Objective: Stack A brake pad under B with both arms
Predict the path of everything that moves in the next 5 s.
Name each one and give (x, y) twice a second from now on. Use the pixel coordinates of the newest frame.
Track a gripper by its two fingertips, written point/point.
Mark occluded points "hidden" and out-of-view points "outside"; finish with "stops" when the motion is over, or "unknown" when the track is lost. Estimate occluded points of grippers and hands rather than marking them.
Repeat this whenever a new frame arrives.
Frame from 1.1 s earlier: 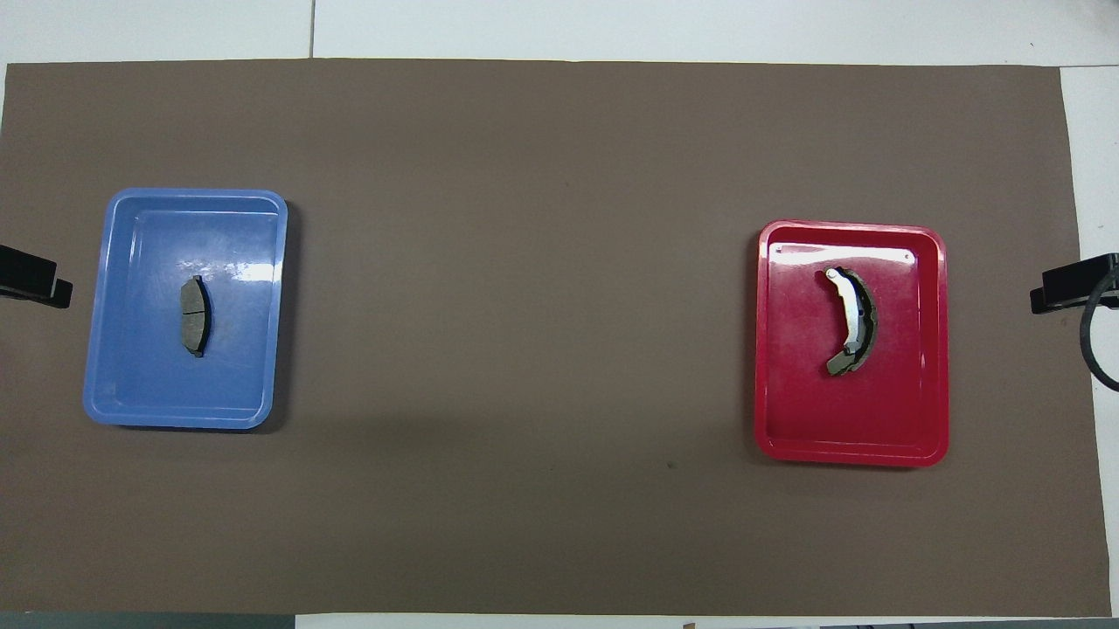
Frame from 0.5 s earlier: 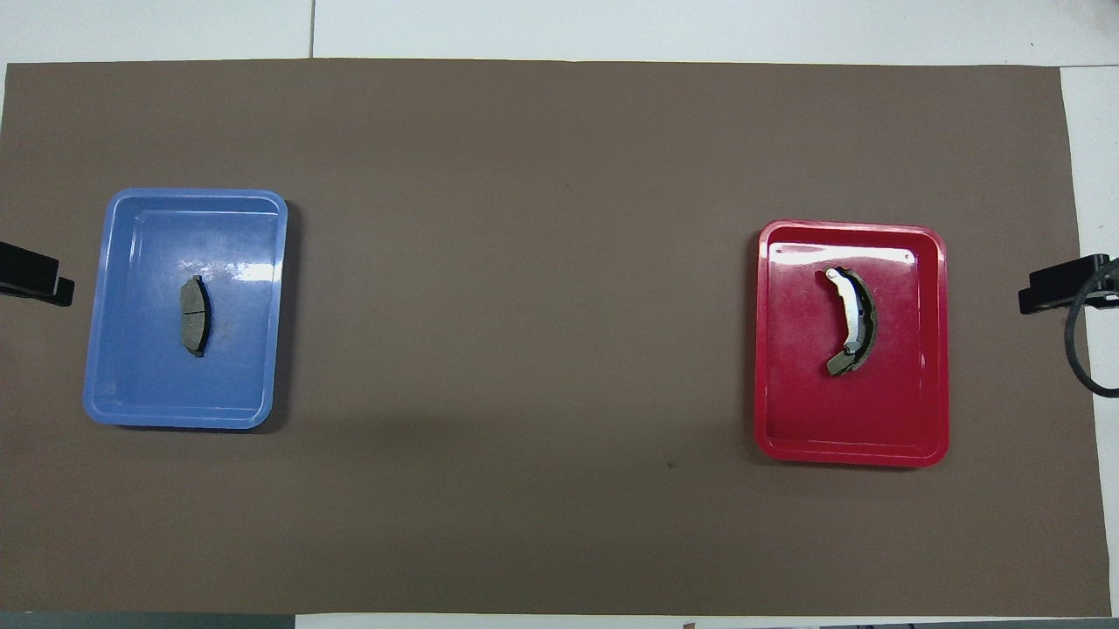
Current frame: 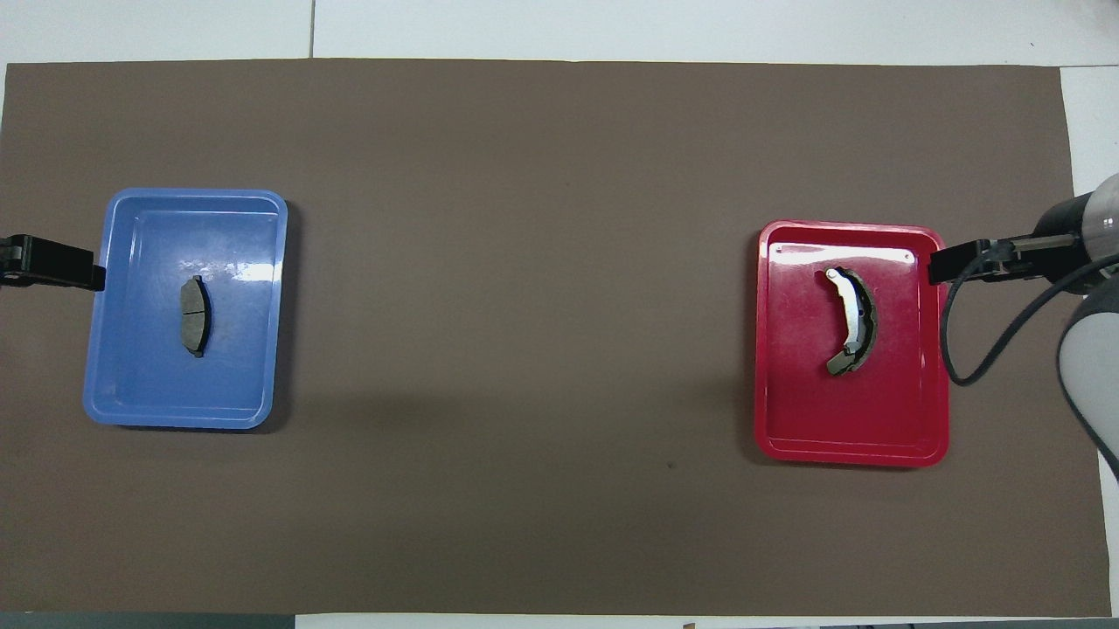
small grey brake pad: (194, 316) (194, 316) (194, 316) (192, 316) (186, 316) (182, 302) (332, 298) (464, 322) (486, 332) stops
curved white and dark brake shoe: (851, 321) (851, 321) (851, 321) (851, 321) (850, 321) (854, 312) (864, 295) (867, 290) (867, 290) (843, 285) (741, 264)
robot's left gripper: (89, 276)/outside (162, 277)/(83, 280) (195, 284)/(130, 290) (211, 309)/(156, 315) (200, 315)/(174, 318) (186, 296)/(157, 299) (349, 293)/(320, 297) (478, 320)/(452, 322) (502, 328)/(469, 330) (457, 306)/(392, 310) (265, 285)/(188, 285)
robot's right gripper: (1034, 264)/(943, 271) (919, 287)/(850, 290) (886, 305)/(826, 309) (882, 313)/(841, 317) (872, 317)/(845, 319) (880, 307)/(853, 310) (890, 287)/(861, 290) (891, 284)/(862, 287) (892, 285)/(863, 288) (889, 281)/(860, 285) (719, 267)/(687, 270)

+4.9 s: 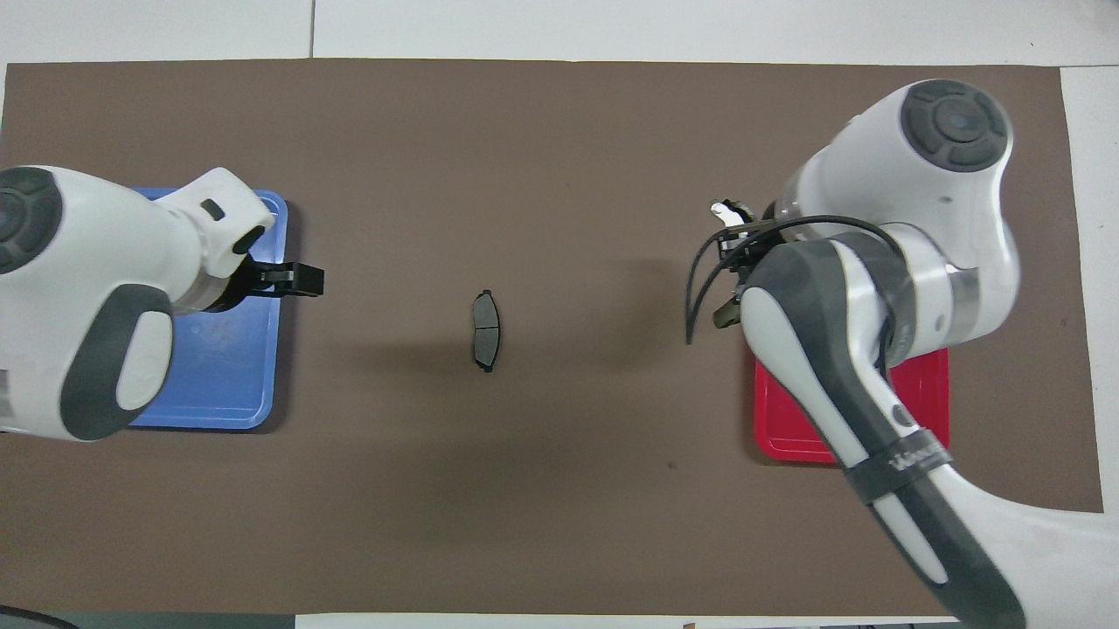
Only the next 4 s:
curved white and dark brake shoe: (741, 264) hidden hidden hidden hidden (476, 335) stops
robot's left gripper: (308, 284)/(234, 285) (138, 282)/(46, 281) (88, 290)/outside (87, 297)/outside stops
robot's right gripper: (773, 258)/(742, 262) (541, 306)/(512, 306) (511, 320)/(484, 322) (505, 331)/(478, 333) (525, 330)/(466, 335) (670, 248)/(597, 242) (966, 243)/(876, 241) (1054, 256)/(955, 257) (1108, 262)/(1009, 261)

